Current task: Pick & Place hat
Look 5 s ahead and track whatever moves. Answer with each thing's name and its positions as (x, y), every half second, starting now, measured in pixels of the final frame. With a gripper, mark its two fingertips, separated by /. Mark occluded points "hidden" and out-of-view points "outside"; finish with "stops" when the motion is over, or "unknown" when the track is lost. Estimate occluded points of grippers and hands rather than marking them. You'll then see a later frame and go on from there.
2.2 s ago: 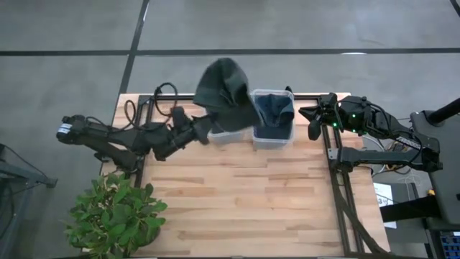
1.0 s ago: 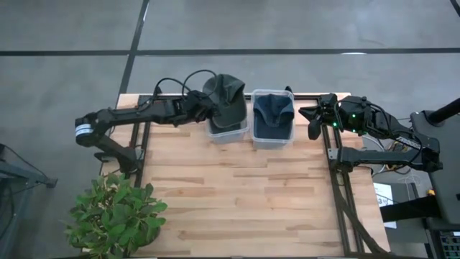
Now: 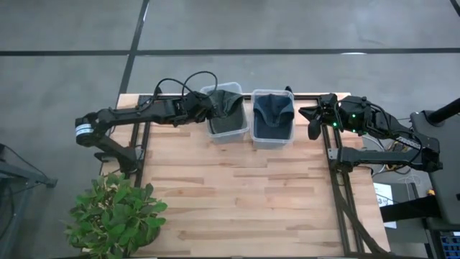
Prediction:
robot's left gripper: (212, 109)/(214, 109) (212, 110)/(214, 110) (210, 109)/(217, 109) (216, 95)/(223, 95) (215, 107)/(223, 108) (216, 101)/(223, 102) (189, 102)/(193, 108) (175, 117)/(176, 124) (178, 132)/(177, 139) (180, 140)/(179, 147) (180, 141)/(180, 149)
robot's right gripper: (299, 111)/(300, 110) (299, 111)/(300, 110) (299, 111)/(300, 110) (299, 111)/(300, 110) (299, 111)/(300, 110) (299, 111)/(300, 110) (302, 118)/(303, 116) (314, 121)/(314, 120) (316, 130)/(316, 129) (304, 133)/(304, 132) (295, 134)/(295, 133)

